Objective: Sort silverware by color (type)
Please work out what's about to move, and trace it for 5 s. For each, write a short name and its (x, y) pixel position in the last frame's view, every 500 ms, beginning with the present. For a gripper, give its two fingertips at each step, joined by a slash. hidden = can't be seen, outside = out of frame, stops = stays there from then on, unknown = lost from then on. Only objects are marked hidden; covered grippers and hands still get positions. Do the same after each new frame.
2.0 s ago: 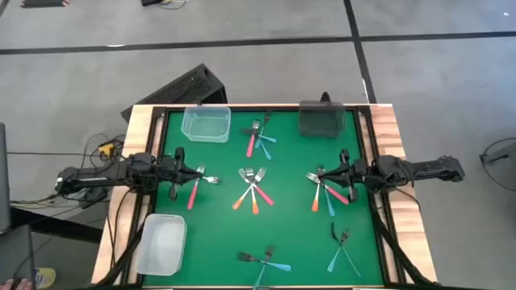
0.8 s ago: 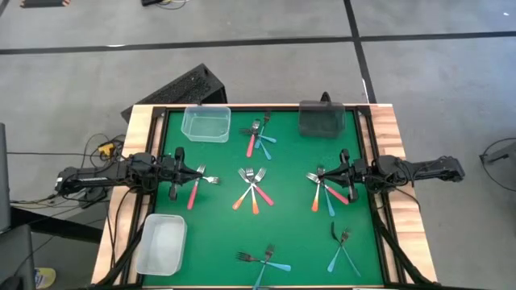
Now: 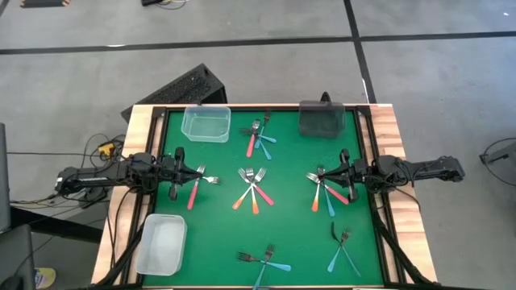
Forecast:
blue-handled fork: (327, 192) (327, 192) (327, 192) (327, 192) (327, 192) (327, 192) (327, 192) (327, 192) (328, 194) (327, 198) (333, 206)
robot's left gripper: (202, 176)/(202, 176) (202, 176)/(202, 176) (202, 176)/(202, 176) (202, 177)/(202, 177) (201, 175)/(201, 175) (205, 168)/(205, 168) (214, 165)/(214, 165) stops
robot's right gripper: (324, 177)/(324, 174) (324, 177)/(324, 174) (325, 175)/(325, 173) (323, 179)/(322, 177) (321, 162)/(322, 161) (322, 175)/(324, 173) (322, 185)/(326, 181) (321, 188)/(326, 184) (320, 185)/(322, 183) (323, 196)/(326, 192) (332, 201)/(336, 197)

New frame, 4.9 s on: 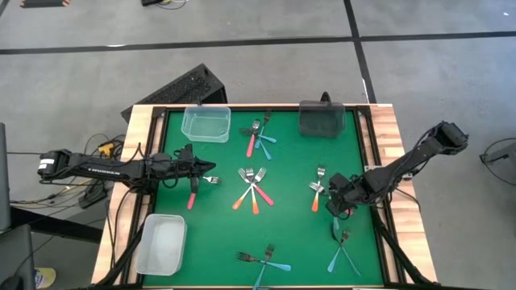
blue-handled fork: (333, 206) (334, 207) (335, 208) (337, 208) (340, 208) (342, 208) (344, 206) (341, 193) (331, 155) (323, 121) (321, 117)
robot's right gripper: (331, 201)/(335, 197) (335, 200)/(339, 197) (330, 195)/(334, 192) (329, 196)/(333, 193) (333, 190)/(338, 187) (341, 198)/(348, 192) (339, 203)/(342, 199) (331, 191)/(332, 191) (323, 137)/(323, 137) (313, 104)/(313, 104) (313, 106)/(313, 105)

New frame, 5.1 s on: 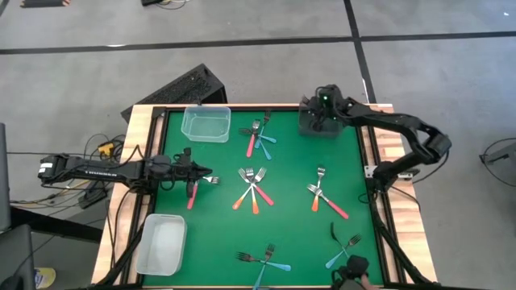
robot's left gripper: (212, 172)/(212, 172) (210, 165)/(210, 165) (201, 166)/(201, 166) stops
robot's right gripper: (313, 107)/(314, 106) (316, 112)/(322, 107) (303, 129)/(307, 123) (296, 140)/(300, 133) (293, 138)/(297, 132) (293, 139)/(297, 133) stops

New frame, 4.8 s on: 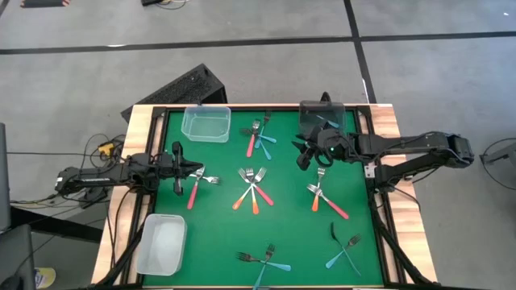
robot's right gripper: (292, 142)/(296, 136) (292, 142)/(296, 136) (293, 143)/(297, 137) (293, 143)/(297, 137) (293, 143)/(297, 137) (311, 148)/(316, 142) (322, 186)/(326, 179) (320, 206)/(322, 201) (325, 207)/(327, 202) (329, 196)/(335, 189) (308, 176)/(315, 171)

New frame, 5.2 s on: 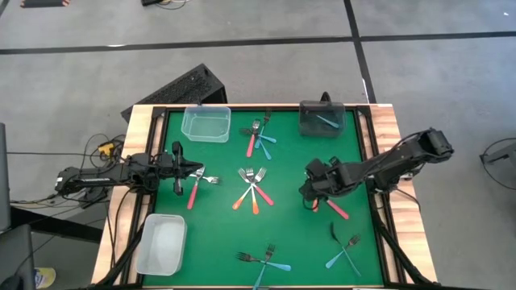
orange-handled fork: (318, 189) (318, 189) (318, 189) (315, 184) (300, 176) (277, 174) (252, 174) (251, 180) (255, 190) (252, 188) (223, 154)
pink-handled fork: (328, 201) (328, 201) (328, 201) (328, 201) (326, 190) stops
robot's left gripper: (203, 166)/(203, 166) (203, 166)/(203, 166) (203, 165)/(203, 165) (203, 165)/(203, 165) (203, 165)/(203, 165) (201, 164)/(201, 164) (203, 168)/(203, 168) (218, 170)/(218, 178) (234, 176)/(233, 187) (236, 186)/(235, 186) (226, 149)/(226, 149)
robot's right gripper: (308, 177)/(315, 171) (319, 179)/(327, 175) (318, 184)/(325, 179) (311, 179)/(313, 178) (296, 175)/(296, 175) (271, 166)/(271, 166) (253, 170)/(253, 170) (251, 179)/(251, 179) (251, 189)/(251, 188) (251, 189)/(251, 188) (278, 173)/(281, 168)

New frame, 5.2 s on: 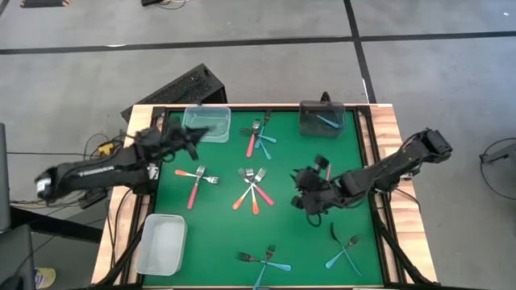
pink-handled fork: (326, 187) (326, 187) (326, 187) (326, 187) (326, 187) (326, 187) (326, 187) (326, 187) (326, 187) (324, 187) (279, 175)
robot's left gripper: (208, 128)/(208, 128) (197, 122)/(197, 122) (207, 125)/(209, 126) (219, 115)/(226, 121) (230, 144)/(234, 153) (235, 169)/(237, 179) (238, 170)/(240, 180) (236, 164)/(240, 173) (236, 162)/(240, 171) (237, 162)/(240, 171) (251, 171)/(253, 180)
robot's right gripper: (291, 174)/(294, 168) (298, 180)/(301, 175) (296, 181)/(299, 177) (296, 182)/(299, 178) (296, 200)/(299, 196) (301, 200)/(304, 195) (323, 195)/(326, 190) (325, 191)/(329, 188) (322, 190)/(329, 186) (322, 194)/(325, 192) (280, 184)/(280, 183)

